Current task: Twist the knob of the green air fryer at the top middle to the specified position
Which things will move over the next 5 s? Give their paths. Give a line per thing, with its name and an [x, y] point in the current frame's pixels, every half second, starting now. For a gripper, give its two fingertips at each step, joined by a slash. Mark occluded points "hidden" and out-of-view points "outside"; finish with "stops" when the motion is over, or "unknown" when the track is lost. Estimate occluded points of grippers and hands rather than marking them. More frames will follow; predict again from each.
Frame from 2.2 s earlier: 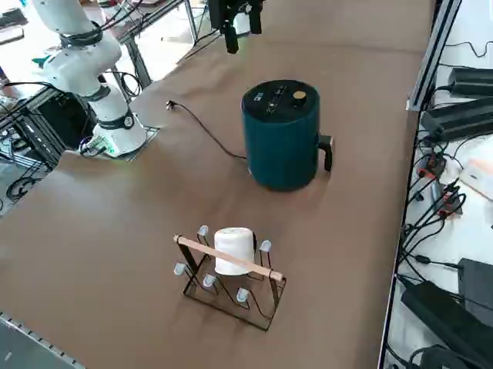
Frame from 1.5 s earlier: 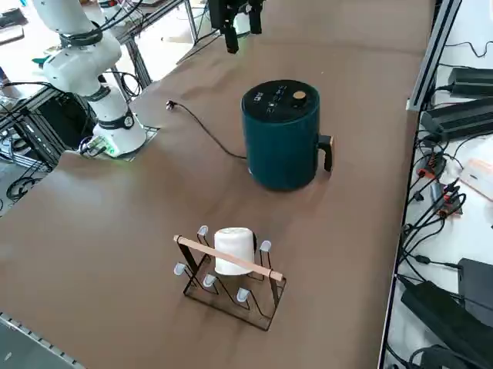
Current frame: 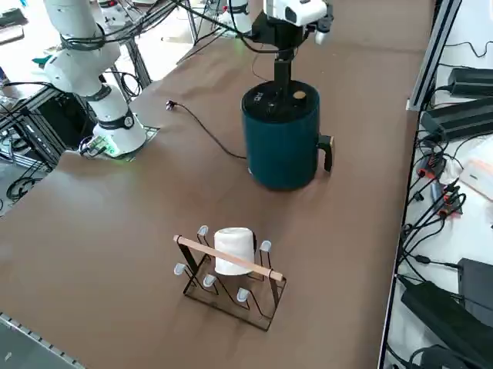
gripper: [283, 101]/[288, 81] [291, 107]/[295, 87] [292, 107]/[295, 90] [295, 109]/[298, 92] [299, 108]/[301, 93] [300, 107]/[302, 94] [301, 105]/[302, 96] [301, 105]/[302, 96] [302, 105]/[300, 96] [305, 104]/[298, 96] [307, 103]/[296, 97]

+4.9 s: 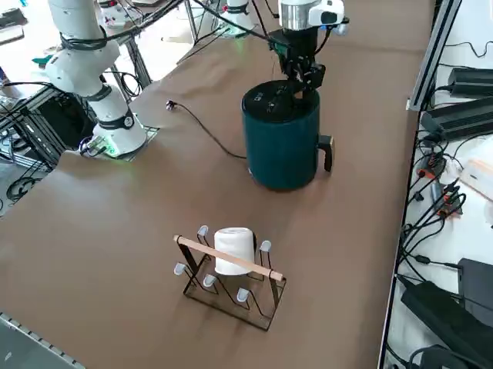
gripper: [307, 103]/[296, 97] [308, 103]/[296, 98] [310, 102]/[297, 98] [310, 102]/[297, 98] [317, 102]/[294, 94] [320, 101]/[294, 90] [315, 92]/[294, 79] [296, 64]/[292, 47] [265, 53]/[278, 35] [234, 49]/[254, 29] [243, 40]/[259, 21]

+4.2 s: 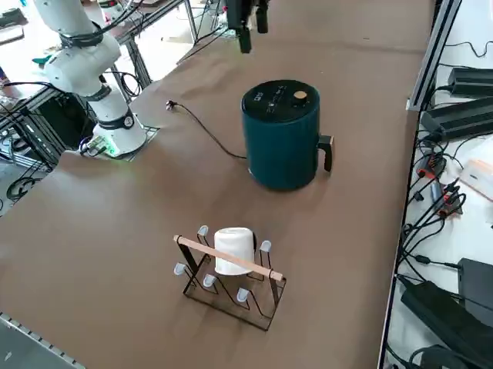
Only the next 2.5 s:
gripper: [245, 53]/[263, 33] [237, 45]/[256, 25] [245, 37]/[260, 19] stops

